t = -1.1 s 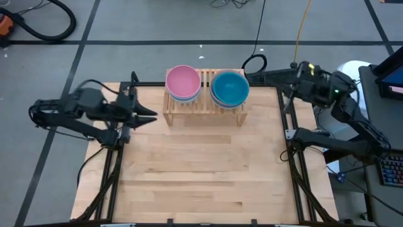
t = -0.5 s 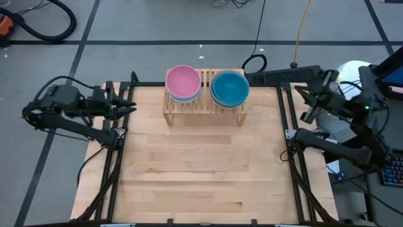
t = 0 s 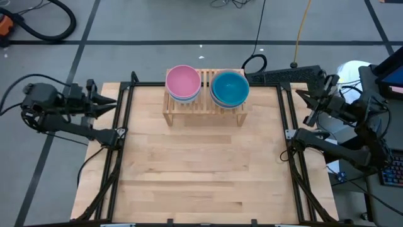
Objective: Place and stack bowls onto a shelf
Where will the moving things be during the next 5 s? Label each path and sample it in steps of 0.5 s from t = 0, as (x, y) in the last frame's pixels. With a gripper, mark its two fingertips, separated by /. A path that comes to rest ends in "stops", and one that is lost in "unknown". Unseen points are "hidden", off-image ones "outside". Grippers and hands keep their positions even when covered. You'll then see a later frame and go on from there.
robot's left gripper: (120, 102)/(120, 106) (103, 101)/(103, 106) (96, 103)/(96, 107) (90, 106)/(88, 111) (91, 107)/(90, 111) (100, 110)/(99, 115) (113, 113)/(113, 118) (128, 119)/(127, 123) (138, 123)/(138, 128) (150, 129)/(150, 133) (156, 133)/(156, 137)
robot's right gripper: (294, 87)/(294, 87) (298, 93)/(298, 93) (308, 99)/(308, 99) (311, 103)/(311, 103) (309, 105)/(309, 105) (284, 100)/(284, 100) (270, 100)/(270, 100) (263, 106)/(263, 106) (260, 109)/(260, 109) stops

